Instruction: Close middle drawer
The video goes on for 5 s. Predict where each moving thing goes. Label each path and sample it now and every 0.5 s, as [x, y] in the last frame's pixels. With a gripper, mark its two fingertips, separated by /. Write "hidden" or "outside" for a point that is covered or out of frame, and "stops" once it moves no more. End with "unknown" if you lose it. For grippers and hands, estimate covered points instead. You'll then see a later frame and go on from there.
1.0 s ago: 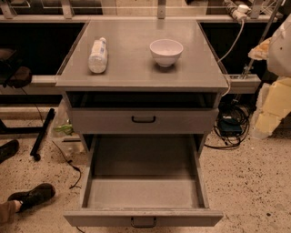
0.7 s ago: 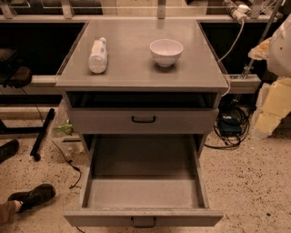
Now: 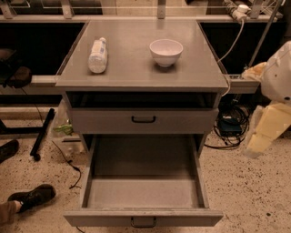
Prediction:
gray drawer with black handle: [143, 183] [143, 183] [143, 183] [143, 183] [143, 183] [143, 183] [143, 183] [143, 183] [143, 183] [143, 176] [143, 164]
robot gripper: [242, 76]/[250, 156] [227, 110]/[225, 187] [210, 144]/[195, 215] [214, 150]/[196, 220] [215, 171]/[198, 223] [202, 198]/[197, 218] [191, 214]/[191, 219] [184, 220]/[184, 224] [179, 220]/[179, 224] [178, 210]/[178, 223] [180, 191]/[180, 231]

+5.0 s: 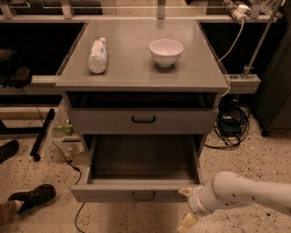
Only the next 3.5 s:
gray drawer with black handle: [143, 164] [143, 148] [143, 146] [143, 146] [143, 146] [143, 144] [143, 138] [143, 134]
robot gripper: [180, 191]/[180, 231] [180, 177]/[176, 224] [182, 177]/[176, 225] [181, 174]/[178, 211] [180, 172]/[178, 197] [179, 168]/[178, 189] [182, 159]/[179, 191] [183, 152]/[181, 193]

